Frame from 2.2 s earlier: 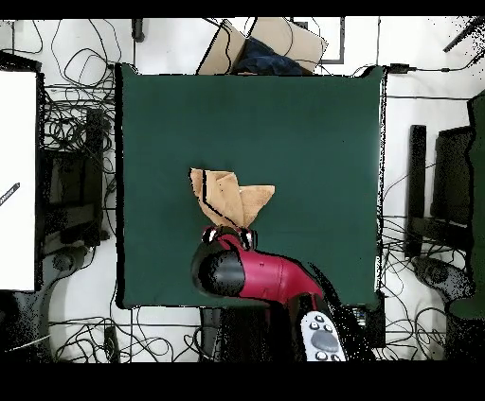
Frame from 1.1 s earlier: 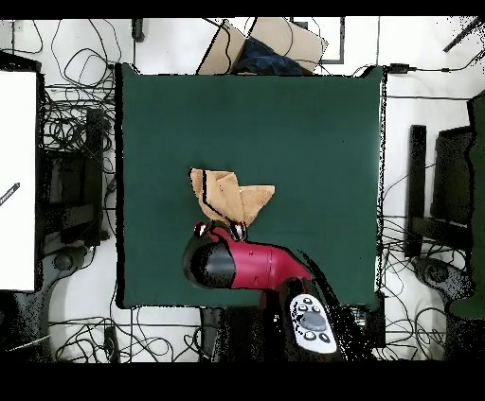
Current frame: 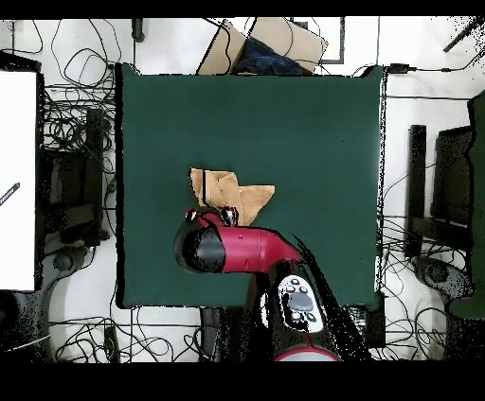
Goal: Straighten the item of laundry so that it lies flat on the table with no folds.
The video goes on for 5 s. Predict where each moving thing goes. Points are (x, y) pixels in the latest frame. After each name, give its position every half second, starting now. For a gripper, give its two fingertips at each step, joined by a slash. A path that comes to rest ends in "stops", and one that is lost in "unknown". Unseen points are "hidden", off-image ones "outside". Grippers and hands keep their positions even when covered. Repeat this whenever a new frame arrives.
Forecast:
gripper: (208, 209)/(223, 208) (203, 203)/(218, 201) (208, 181)/(223, 179) (213, 155)/(229, 153) (212, 151)/(228, 149) (207, 162)/(222, 160) (208, 163)/(223, 161) (214, 168)/(222, 167) (218, 166)/(218, 166) (215, 165)/(215, 165) (205, 164)/(220, 163)

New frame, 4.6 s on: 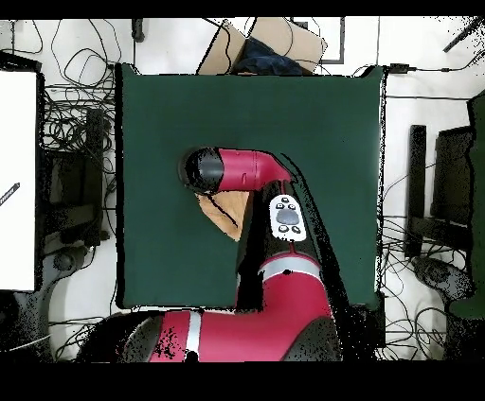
tan cloth: (229, 200) (229, 200) (229, 200) (229, 200) (229, 200) (229, 200) (229, 200) (229, 200) (227, 199) (220, 196) (203, 195)
gripper: (216, 165)/(216, 165) (206, 165)/(220, 163) (202, 162)/(217, 160) (202, 167)/(217, 164) (204, 177)/(219, 175) (206, 187)/(221, 185) (209, 190)/(223, 189) (216, 191)/(216, 191) (214, 188)/(214, 188) (201, 184)/(201, 184) (183, 180)/(183, 180)

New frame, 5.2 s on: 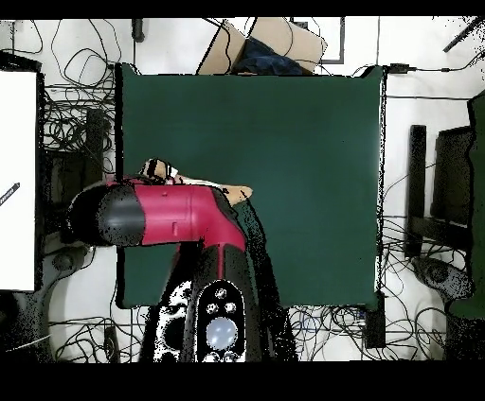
tan cloth: (194, 195) (175, 203) (166, 208) (171, 196) (185, 181) (196, 188) (204, 190) (207, 188) (229, 181) (255, 169) (267, 168)
gripper: (165, 182)/(165, 182) (143, 195)/(143, 195) (142, 207)/(142, 207) (158, 193)/(158, 193) (185, 167)/(185, 167) (201, 175)/(201, 175) (222, 178)/(222, 178) (224, 179)/(224, 179) (246, 171)/(246, 171) (284, 161)/(284, 161) (293, 157)/(293, 157)

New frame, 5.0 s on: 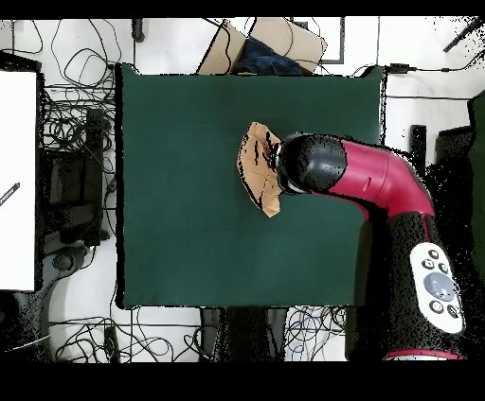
tan cloth: (267, 168) (268, 168) (284, 168) (304, 173) (317, 168) (311, 170) (291, 172) (270, 174) (260, 179) (254, 191) (229, 220)
gripper: (292, 156)/(292, 156) (295, 157)/(295, 157) (317, 162)/(317, 162) (336, 162)/(336, 162) (346, 161)/(346, 161) (339, 165)/(339, 165) (305, 168)/(305, 168) (275, 162)/(275, 162) (259, 170)/(259, 170) (238, 191)/(238, 191) (213, 210)/(213, 210)

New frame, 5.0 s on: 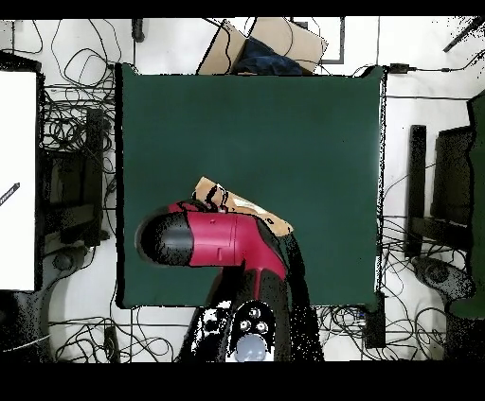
tan cloth: (229, 220) (220, 227) (207, 236) stops
gripper: (214, 209)/(214, 209) (201, 216)/(217, 218) (195, 217)/(212, 220) (192, 214)/(209, 217) (194, 210)/(212, 214) (218, 204)/(236, 210) (232, 193)/(249, 199) (226, 195)/(242, 200) (226, 195)/(242, 200) (228, 195)/(244, 200) (229, 191)/(245, 196)

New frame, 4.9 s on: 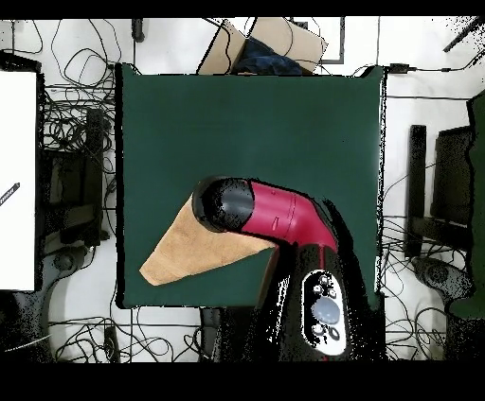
gripper: (228, 193)/(244, 198) (232, 185)/(248, 189) (220, 179)/(236, 182) (211, 169)/(228, 172) (207, 156)/(223, 159) (218, 159)/(233, 162) (230, 166)/(245, 168) (221, 167)/(236, 169) (209, 177)/(224, 177) (208, 181)/(223, 182) (207, 184)/(222, 184)

